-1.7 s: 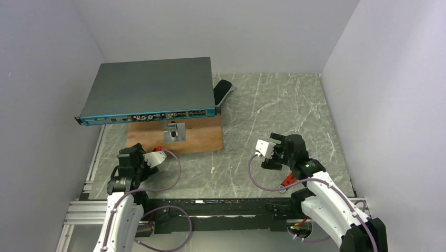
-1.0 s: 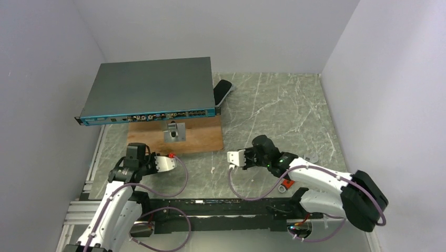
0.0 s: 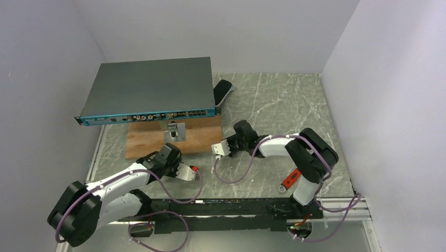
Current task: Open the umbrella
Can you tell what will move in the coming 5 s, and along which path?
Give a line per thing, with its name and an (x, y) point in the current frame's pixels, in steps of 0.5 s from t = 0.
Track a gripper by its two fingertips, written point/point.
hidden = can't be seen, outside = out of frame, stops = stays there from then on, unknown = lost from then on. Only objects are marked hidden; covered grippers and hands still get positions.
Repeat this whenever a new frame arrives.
network switch on wooden stand: (157, 102) (157, 102) (157, 102) (157, 102) (157, 99) (157, 97) (156, 92) (155, 84) (155, 77) (154, 70) (153, 65)
black and grey umbrella case: (220, 94) (220, 94) (220, 94) (220, 94) (220, 94) (220, 93) (222, 90) (224, 85) stops
left gripper: (181, 166)/(176, 178) (177, 154)/(173, 168) (177, 154)/(173, 168) (178, 158)/(174, 170) (177, 159)/(172, 171) (175, 154)/(172, 166) (173, 145)/(171, 156) (170, 134)/(168, 145) (167, 125)/(166, 137) (166, 119)/(165, 131) (159, 114)/(158, 127)
right gripper: (224, 140)/(229, 155) (220, 130)/(224, 145) (220, 128)/(223, 143) (220, 128)/(223, 143) (220, 151)/(225, 167) (207, 149)/(210, 166) (196, 139)/(198, 155) (189, 128)/(191, 143) (185, 119)/(187, 134) (185, 111)/(186, 126) (185, 107)/(185, 121)

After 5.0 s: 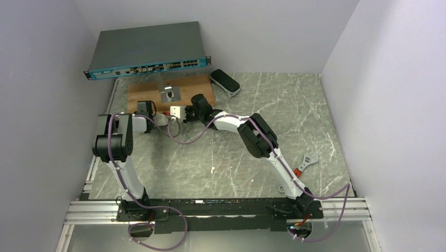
black and grey umbrella case: (225, 83) (225, 83) (225, 83) (225, 83) (225, 83) (224, 83) (235, 104) (224, 131) (216, 142) stops
left gripper: (157, 113)/(156, 127) (143, 111)/(144, 124) (156, 122)/(155, 138) (167, 126)/(170, 155) (168, 127)/(173, 158) (168, 128)/(174, 160) (165, 128)/(173, 160) (154, 128)/(172, 157) (149, 125)/(171, 147) (164, 143)/(179, 147) (183, 144)/(193, 143)
right gripper: (185, 107)/(185, 121) (204, 105)/(201, 120) (225, 100)/(219, 112) (239, 74)/(240, 91) (234, 75)/(237, 91) (229, 78)/(233, 93) (239, 98)/(243, 115) (230, 123)/(235, 143) (220, 141)/(225, 162) (228, 140)/(234, 158) (229, 136)/(232, 154)

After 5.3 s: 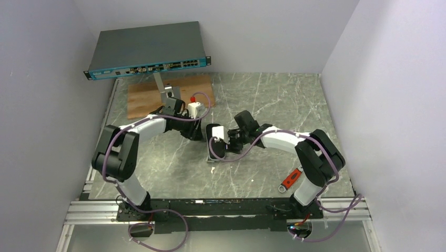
black and grey umbrella case: (216, 143) (214, 144) (216, 148) (218, 148) (217, 148) (228, 151) (239, 154) (242, 155) stops
left gripper: (192, 138)/(201, 138) (192, 139)/(202, 137) (179, 148)/(192, 142) (190, 149)/(191, 162) (195, 146)/(193, 165) (200, 146)/(197, 166) (214, 156)/(210, 174) (225, 156)/(222, 174) (222, 151)/(221, 164) (223, 155)/(223, 161) (226, 158)/(226, 161)
right gripper: (224, 134)/(226, 153) (224, 135)/(228, 152) (227, 133)/(237, 148) (224, 134)/(240, 147) (224, 135)/(240, 148) (234, 135)/(249, 153) (247, 136)/(260, 158) stops

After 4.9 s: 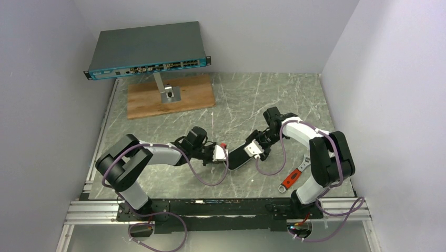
black and grey umbrella case: (242, 155) (240, 153) (239, 151) (239, 149) (240, 147) (241, 147) (241, 148) (246, 146) stops
left gripper: (226, 158)/(226, 161) (224, 161)/(224, 164) (223, 156)/(223, 158) (223, 150)/(222, 152) (223, 144)/(222, 146) (225, 145)/(224, 148) (232, 155)/(231, 158) (231, 153)/(230, 156) stops
right gripper: (250, 136)/(263, 159) (248, 134)/(259, 155) (244, 128)/(253, 148) (240, 122)/(246, 140) (236, 116)/(239, 133) (235, 117)/(239, 133) (234, 123)/(241, 134) (252, 120)/(254, 134) (259, 119)/(262, 133) (252, 124)/(263, 129) (249, 131)/(260, 140)

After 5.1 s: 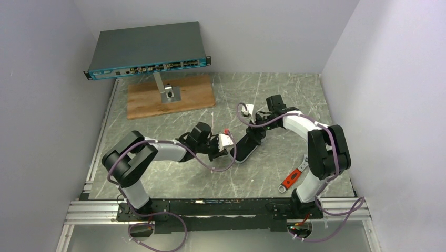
black and grey umbrella case: (247, 146) (247, 147) (250, 146) (250, 145) (249, 146) (248, 147) (248, 148) (246, 148) (241, 151) (240, 152) (238, 154)
left gripper: (229, 152)/(227, 155) (232, 159)/(231, 162) (226, 142)/(224, 144) (226, 141)/(225, 143) (224, 145)/(223, 147) (232, 144)/(231, 153) (241, 141)/(241, 158) (230, 133)/(228, 160) (221, 136)/(213, 151) (224, 137)/(216, 149) (225, 142)/(217, 153)
right gripper: (249, 134)/(259, 143) (249, 134)/(259, 143) (262, 135)/(269, 149) (255, 130)/(263, 139) (253, 134)/(259, 139) (252, 135)/(258, 139) (252, 136)/(257, 139) (250, 137)/(256, 141) (246, 145)/(253, 149) (243, 151)/(251, 153) (242, 152)/(250, 154)

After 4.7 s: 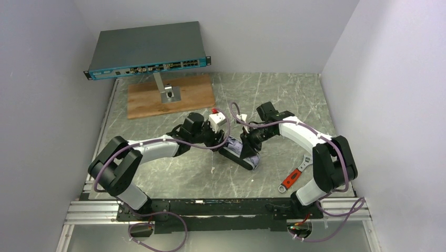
black and grey umbrella case: (239, 152) (238, 156) (238, 151) (244, 130) (242, 100) (238, 92) stops
lavender folding umbrella: (242, 150) (243, 149) (241, 146) (248, 127) (247, 97) (243, 78) (241, 80) (231, 122) (223, 144) (230, 140) (235, 138)
left gripper: (226, 138)/(218, 149) (225, 145)/(216, 157) (217, 144)/(210, 158) (197, 128)/(191, 143) (177, 112)/(172, 129) (168, 107)/(163, 126) (165, 124)/(156, 140) (183, 126)/(176, 151) (195, 128)/(194, 156) (182, 122)/(190, 141) (184, 122)/(189, 133)
right gripper: (242, 153)/(250, 155) (242, 150)/(251, 153) (242, 144)/(251, 150) (249, 124)/(257, 132) (247, 95)/(254, 103) (245, 79)/(250, 88) (246, 84)/(251, 92) (238, 123)/(243, 129) (231, 144)/(235, 150) (242, 144)/(242, 149) (253, 141)/(250, 146)

